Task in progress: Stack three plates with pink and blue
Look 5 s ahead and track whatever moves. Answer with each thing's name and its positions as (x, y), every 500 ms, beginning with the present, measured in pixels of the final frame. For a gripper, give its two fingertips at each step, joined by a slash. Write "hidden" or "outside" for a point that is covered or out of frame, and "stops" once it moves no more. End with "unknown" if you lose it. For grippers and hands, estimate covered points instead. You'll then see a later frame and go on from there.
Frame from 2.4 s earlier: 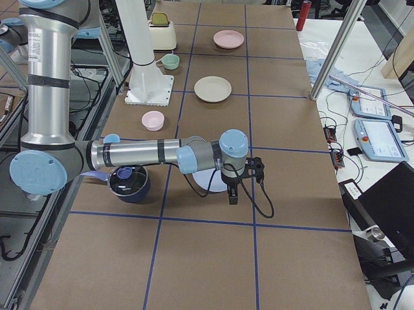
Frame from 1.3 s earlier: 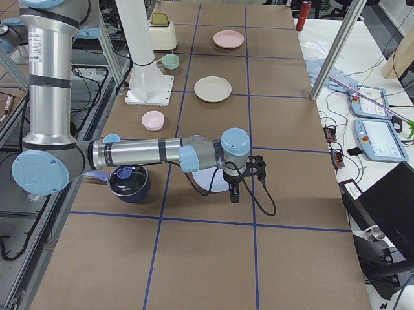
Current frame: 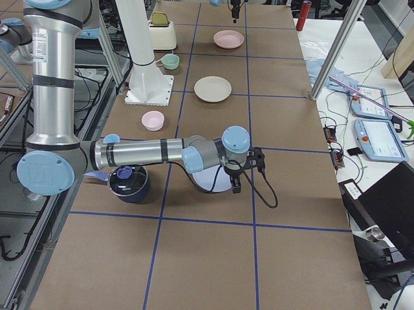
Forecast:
pink plate: (228, 39) (228, 39) (228, 40) (229, 41) (233, 42) (228, 60) (223, 74) (218, 81) (213, 88) stops
robot's left gripper: (236, 20)/(233, 24) (233, 30)/(231, 34) (230, 35)/(228, 38) (227, 37)/(227, 38) (232, 36)/(232, 36) (229, 51)/(229, 51) (220, 70)/(220, 70) (213, 77)/(213, 77) (213, 77)/(213, 77) (213, 72)/(213, 73) (216, 64)/(217, 64)

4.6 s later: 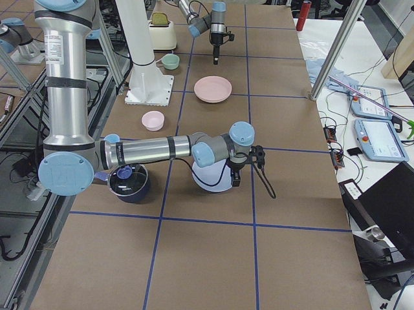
blue plate: (215, 171) (215, 171) (215, 171) (222, 156) (229, 141) (236, 127) (236, 95) (222, 82) (215, 81) (214, 83) (214, 85)
robot's left gripper: (214, 68)/(214, 69) (217, 63)/(218, 64) (217, 63)/(218, 63) (218, 63)/(218, 63) (219, 62)/(220, 62) (219, 59)/(220, 59) (225, 53)/(226, 53) (231, 48)/(232, 48) (232, 47)/(233, 47) (232, 47)/(233, 47) (235, 44)/(235, 44)
robot's right gripper: (232, 164)/(234, 183) (229, 174)/(231, 193) (225, 179)/(227, 196) (223, 184)/(225, 194) (224, 188)/(224, 190) (235, 153)/(235, 154) (234, 109)/(234, 109) (218, 94)/(218, 95) (212, 94)/(211, 95) (212, 93)/(211, 98) (220, 98)/(216, 112)

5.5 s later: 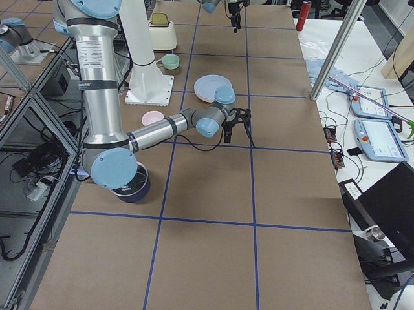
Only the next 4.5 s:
robot's left gripper: (238, 30)/(235, 34) (242, 13)/(237, 18) (242, 4)/(238, 9) outside/(237, 5) outside/(236, 1) stops
robot's right gripper: (231, 129)/(230, 145) (239, 159)/(241, 176) (241, 186)/(244, 206) (242, 193)/(245, 215) (242, 181)/(243, 203) stops

